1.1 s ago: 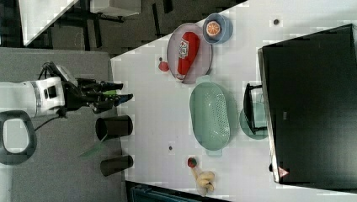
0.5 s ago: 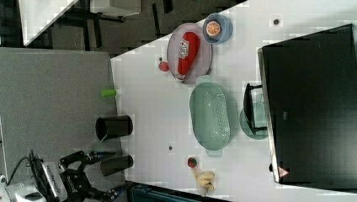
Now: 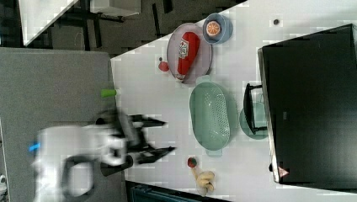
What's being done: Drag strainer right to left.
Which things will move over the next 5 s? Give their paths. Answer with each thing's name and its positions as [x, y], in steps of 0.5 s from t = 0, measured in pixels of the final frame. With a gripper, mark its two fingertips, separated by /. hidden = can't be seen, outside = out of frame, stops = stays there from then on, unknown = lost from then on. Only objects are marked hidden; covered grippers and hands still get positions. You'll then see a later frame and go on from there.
green oval strainer: [211, 116] [211, 116] [208, 117] [205, 118] [202, 118] [190, 120] [174, 123] [164, 125] [157, 124] [151, 124] [146, 124]
black robot gripper: [167, 123]/[176, 148] [205, 123]/[211, 146] [204, 118]/[209, 141] [202, 114]/[207, 136] [201, 109]/[205, 131] [187, 112]/[191, 132] [174, 115]/[176, 134] [165, 118]/[167, 136] [158, 115]/[160, 133] [153, 116]/[155, 134] [148, 117]/[151, 135]

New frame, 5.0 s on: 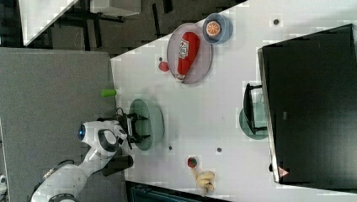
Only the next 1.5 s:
black robot gripper: [148, 118]/[151, 136] [146, 108]/[153, 130] [144, 97]/[156, 125] [142, 88]/[158, 120]

